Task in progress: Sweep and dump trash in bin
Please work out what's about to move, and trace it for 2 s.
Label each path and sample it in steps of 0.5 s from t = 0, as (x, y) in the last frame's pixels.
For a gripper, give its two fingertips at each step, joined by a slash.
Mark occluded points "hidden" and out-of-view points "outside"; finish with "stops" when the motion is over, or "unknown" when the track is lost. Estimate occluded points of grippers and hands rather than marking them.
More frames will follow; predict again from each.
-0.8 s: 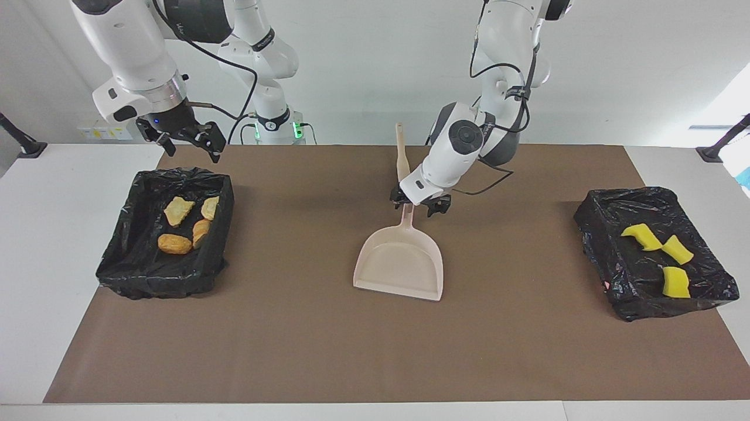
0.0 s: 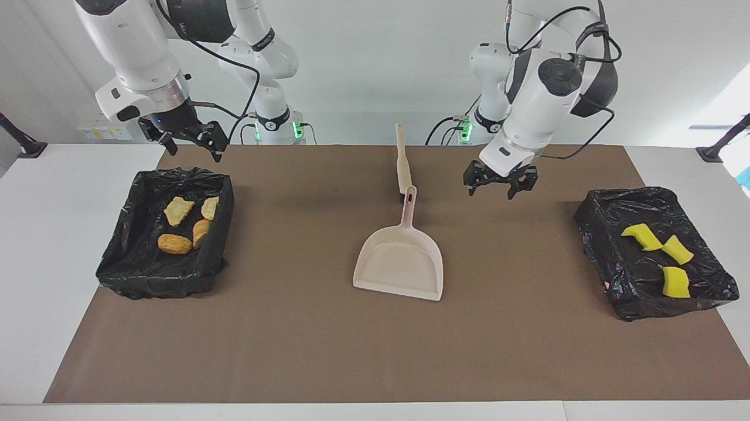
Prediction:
robot's left gripper: (475, 193)/(511, 196) (548, 170)/(586, 170) (563, 147)/(602, 147) (561, 142)/(600, 141) (564, 142)/(604, 141)

